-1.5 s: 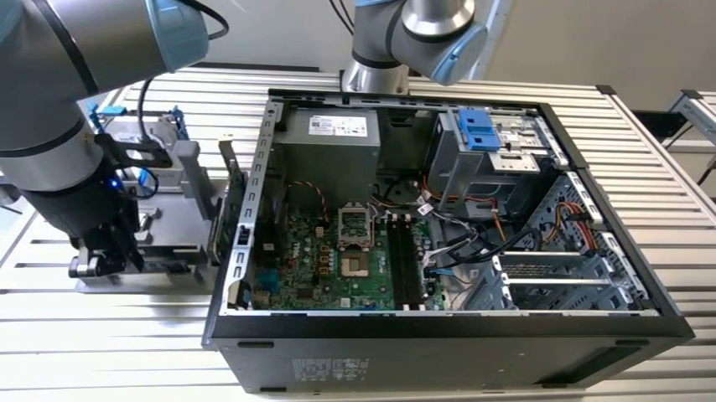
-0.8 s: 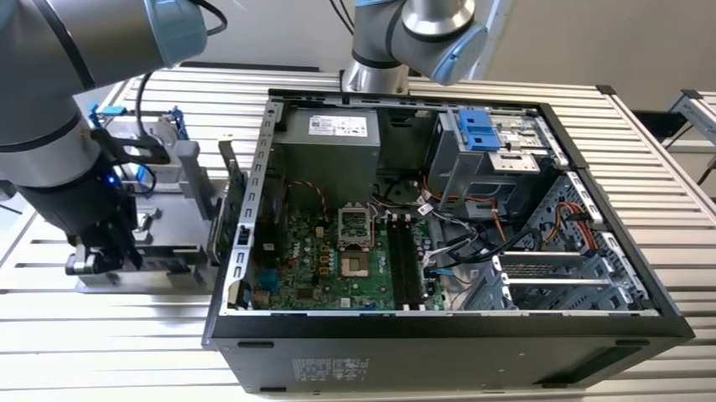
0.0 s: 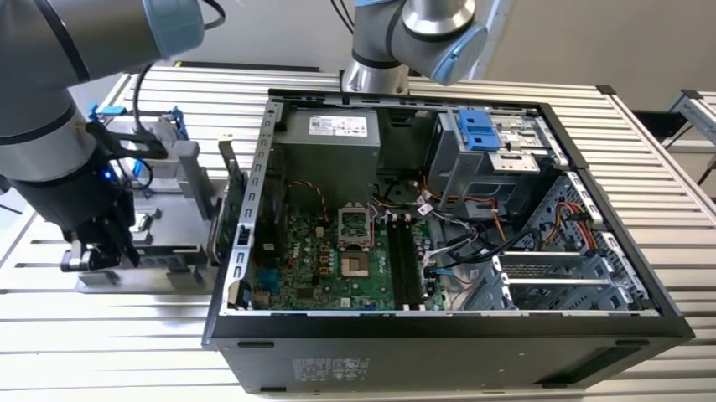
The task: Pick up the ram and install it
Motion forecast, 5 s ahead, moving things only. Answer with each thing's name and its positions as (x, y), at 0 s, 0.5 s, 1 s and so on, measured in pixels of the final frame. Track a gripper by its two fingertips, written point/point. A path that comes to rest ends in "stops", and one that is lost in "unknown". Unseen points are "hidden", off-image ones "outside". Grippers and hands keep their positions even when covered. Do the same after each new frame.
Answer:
RAM stick: (132, 262) (130, 261) (129, 259) (127, 257) (126, 255) (124, 254) (122, 252) (120, 251) stops
gripper: (130, 264)/(130, 264) (128, 262)/(128, 262) (127, 261)/(127, 261) (126, 260)/(126, 260) (125, 258)/(125, 258) (123, 256)/(123, 256) (122, 254)/(122, 254) (120, 252)/(120, 252) stops

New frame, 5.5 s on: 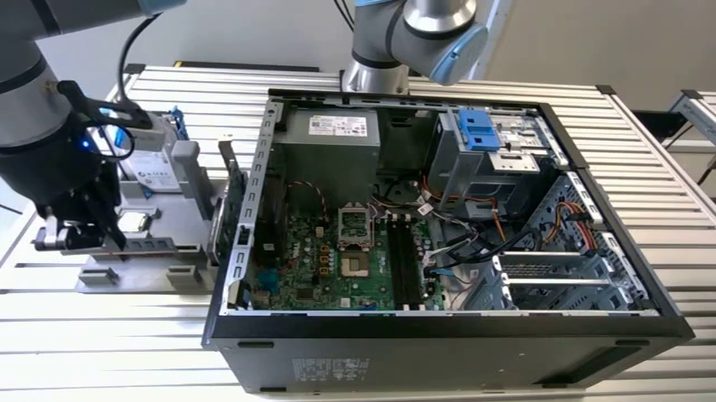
gripper: (115, 247)/(115, 247) (115, 246)/(115, 246) (114, 245)/(114, 245) (114, 245)/(114, 245) (113, 244)/(113, 244) (113, 243)/(113, 243) (112, 242)/(112, 242) (110, 240)/(110, 240) (109, 239)/(109, 239) stops

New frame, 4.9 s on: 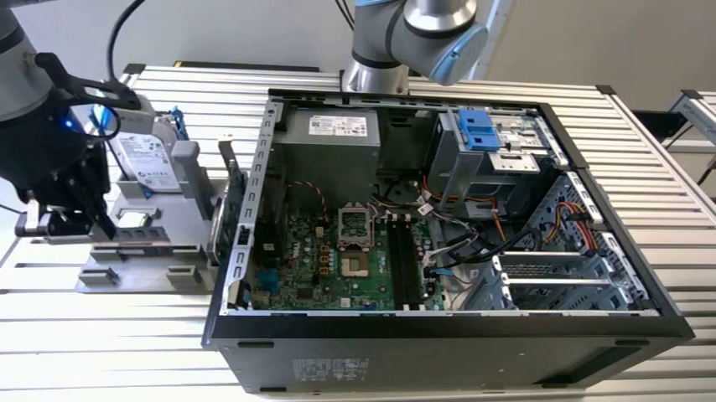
RAM stick: (106, 236) (104, 234) (102, 231) (101, 229) (98, 228) (97, 226) (95, 224) (94, 221) (92, 219) (89, 217) (88, 214)
gripper: (105, 236)/(105, 236) (103, 234)/(103, 234) (102, 232)/(102, 232) (100, 230)/(100, 230) (98, 227)/(98, 227) (96, 224)/(96, 224) (94, 222)/(94, 222) (92, 220)/(92, 220) (91, 218)/(91, 218) stops

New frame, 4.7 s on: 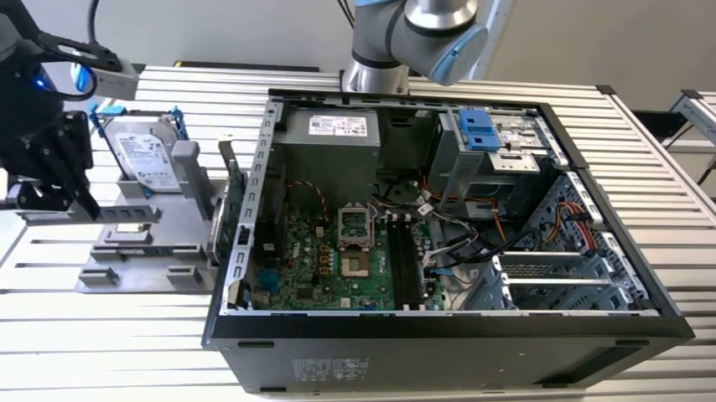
RAM stick: (88, 216) (87, 213) (85, 211) (84, 210) (82, 208) (81, 207) (79, 205) (77, 203) (75, 200) (72, 198) (70, 195)
gripper: (88, 215)/(88, 215) (87, 213)/(87, 213) (85, 211)/(85, 211) (83, 209)/(83, 209) (82, 208)/(82, 208) (80, 206)/(80, 206) (79, 204)/(79, 204) (77, 201)/(77, 201) (75, 199)/(75, 199) (73, 197)/(73, 197) (71, 194)/(71, 194)

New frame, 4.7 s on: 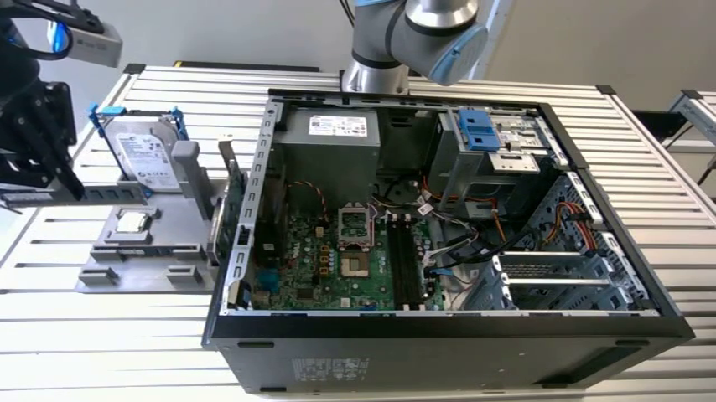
RAM stick: (72, 197) (69, 194) (67, 191) (64, 188) (62, 186) (59, 183) (57, 180) (58, 180) (61, 180) (65, 180) (69, 180)
gripper: (72, 196)/(72, 196) (70, 193)/(70, 193) (68, 191)/(68, 191) (66, 188)/(66, 188) (64, 185)/(64, 185) (62, 181)/(62, 181) (60, 179)/(60, 179) (60, 179)/(60, 179) (62, 179)/(62, 179) (65, 179)/(65, 179) (71, 179)/(71, 179)

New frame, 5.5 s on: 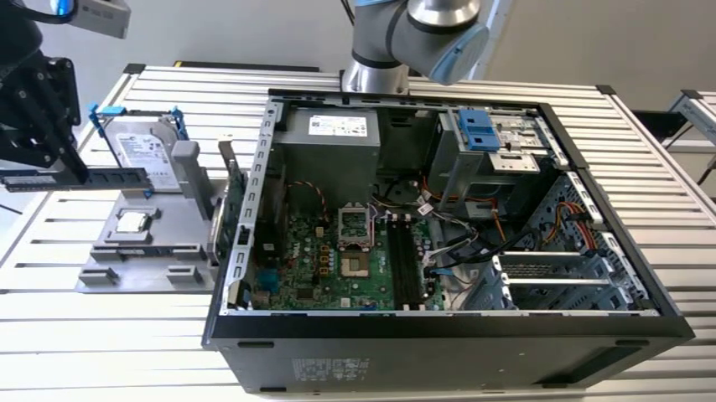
RAM stick: (74, 180) (80, 180) (88, 180) (95, 180) (103, 180) (111, 180) (119, 180) (127, 181) (137, 181) (146, 181) (155, 181)
gripper: (76, 179)/(76, 179) (84, 179)/(84, 179) (91, 179)/(91, 179) (98, 179)/(98, 179) (106, 179)/(106, 179) (113, 179)/(113, 179) (121, 179)/(121, 179) (129, 180)/(129, 180) (139, 180)/(139, 180) (149, 180)/(149, 180) (157, 180)/(157, 180)

